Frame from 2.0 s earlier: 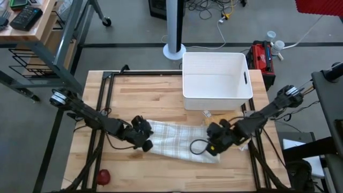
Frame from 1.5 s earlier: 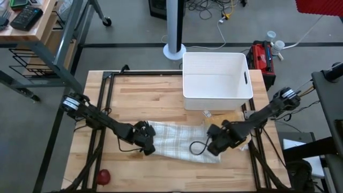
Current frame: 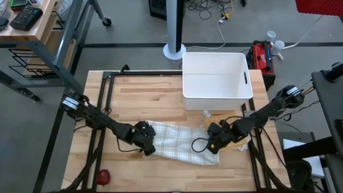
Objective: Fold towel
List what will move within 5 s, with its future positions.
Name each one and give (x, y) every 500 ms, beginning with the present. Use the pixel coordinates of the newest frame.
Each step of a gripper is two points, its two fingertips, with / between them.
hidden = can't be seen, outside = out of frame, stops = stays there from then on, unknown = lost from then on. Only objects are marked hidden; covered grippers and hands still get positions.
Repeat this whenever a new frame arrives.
white plaid towel: (182, 142) (181, 144) (181, 145) (186, 146) stops
robot's left gripper: (153, 138)/(153, 138) (147, 135)/(147, 135) (147, 139)/(147, 139) (146, 138)/(146, 138) (146, 136)/(146, 136) (161, 143)/(161, 143) (172, 142)/(172, 142) (174, 142)/(174, 142) (172, 152)/(172, 152) (173, 153)/(173, 153) (175, 153)/(175, 153)
robot's right gripper: (209, 139)/(210, 137) (211, 145)/(211, 145) (223, 145)/(223, 145) (230, 151)/(230, 151) (233, 151)/(233, 150) (230, 149)/(231, 144) (225, 159)/(229, 153) (226, 166)/(232, 163) (217, 172)/(224, 169) (221, 164)/(228, 161) (212, 162)/(218, 159)

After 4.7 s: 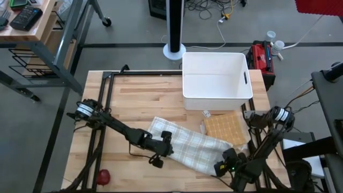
white plaid towel: (188, 146) (185, 145) (183, 144) (178, 143) (165, 130) (165, 130) (165, 130) (165, 130) (165, 130) (163, 132) (163, 134)
robot's left gripper: (173, 153)/(173, 153) (175, 152)/(175, 152) (166, 147)/(166, 147) (161, 145)/(161, 145) (153, 131)/(153, 131) (144, 127)/(144, 127) (139, 111)/(139, 111) (140, 104)/(140, 105) (141, 100)/(140, 104) (138, 105)/(137, 109) (136, 111)/(136, 112)
robot's right gripper: (219, 163)/(226, 160) (214, 161)/(220, 157) (218, 160)/(219, 153) (213, 158)/(214, 154) (206, 150)/(209, 147) (201, 150)/(206, 148) (199, 135)/(205, 131) (199, 124)/(203, 118) (200, 122)/(202, 113) (201, 128)/(202, 119) (199, 128)/(200, 119)

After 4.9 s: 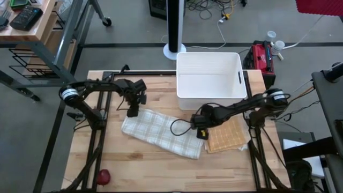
white plaid towel: (163, 133) (163, 136) (164, 139) (165, 143) (166, 146) (168, 153) (168, 158) (167, 162) (166, 160) (165, 157) (165, 156)
robot's left gripper: (138, 109)/(137, 111) (137, 115)/(137, 115) (133, 112)/(133, 112) (131, 123)/(131, 123) (132, 131)/(132, 131) (128, 146)/(128, 146) (128, 175)/(128, 175) (127, 172)/(127, 172) (126, 153)/(126, 153) (126, 145)/(127, 147) (120, 138)/(122, 144)
robot's right gripper: (199, 127)/(201, 119) (197, 130)/(197, 123) (199, 132)/(199, 132) (202, 142)/(202, 142) (207, 146)/(207, 146) (210, 160)/(210, 160) (211, 185)/(211, 185) (210, 167)/(210, 167) (202, 145)/(202, 145) (199, 142)/(199, 140) (205, 138)/(205, 131)

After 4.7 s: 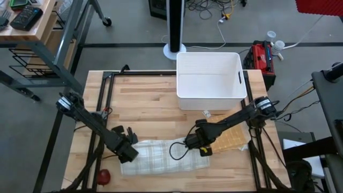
white plaid towel: (165, 156) (165, 156) (165, 156) (160, 158) (158, 160) (158, 159) (159, 158) (163, 154) (162, 154) (159, 156) (158, 157)
robot's left gripper: (124, 142)/(125, 147) (138, 140)/(140, 146) (166, 145)/(166, 149) (161, 153)/(161, 155) (162, 156)/(162, 158) (164, 153)/(164, 156) (160, 147)/(160, 150) (148, 144)/(148, 147) (132, 161)/(132, 164) (132, 162)/(132, 165) (134, 163)/(135, 166)
robot's right gripper: (201, 142)/(201, 137) (207, 141)/(209, 133) (212, 157)/(215, 152) (203, 160)/(209, 154) (188, 164)/(193, 159) (187, 161)/(189, 158) (189, 160)/(189, 160) (196, 148)/(196, 148) (186, 146)/(186, 146) (170, 154)/(170, 154) (158, 160)/(159, 157)

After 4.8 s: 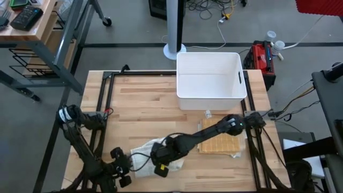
white plaid towel: (158, 157) (157, 157) (157, 156) (156, 156) (157, 156) (157, 157) (158, 158) (160, 157) (162, 157) (157, 156) (150, 155)
robot's left gripper: (132, 162)/(133, 164) (136, 163)/(137, 166) (135, 164)/(136, 165) (136, 164)/(136, 165) (133, 160)/(134, 161) (134, 165)/(134, 166) (136, 160)/(137, 160) (140, 156)/(144, 160) (145, 160)/(150, 164) (150, 155)/(150, 155) (138, 149)/(138, 149)
robot's right gripper: (162, 160)/(162, 160) (148, 166)/(151, 159) (157, 160)/(159, 152) (154, 171)/(154, 168) (149, 172)/(149, 172) (151, 157)/(151, 157) (168, 146)/(168, 146) (182, 139)/(182, 139) (187, 133)/(187, 133) (187, 140)/(187, 140) (183, 146)/(183, 146)

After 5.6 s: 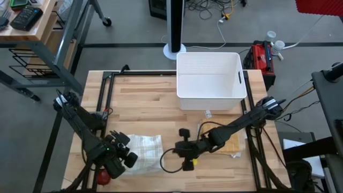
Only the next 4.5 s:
white plaid towel: (142, 154) (139, 154) (134, 156) (134, 160) (144, 155) (146, 153) stops
robot's left gripper: (129, 148)/(129, 148) (126, 149)/(126, 149) (122, 148)/(122, 148) (115, 162)/(115, 162) (115, 172)/(117, 174) (130, 166)/(131, 168) (132, 175)/(133, 178) (134, 174)/(135, 177) (135, 173)/(136, 176) (141, 167)/(142, 170)
robot's right gripper: (174, 151)/(174, 151) (154, 163)/(154, 163) (154, 165)/(154, 165) (156, 162)/(156, 162) (164, 148)/(164, 148) (165, 149)/(165, 149) (149, 166)/(149, 165) (148, 169)/(149, 160) (145, 169)/(147, 160) (147, 161)/(147, 161)

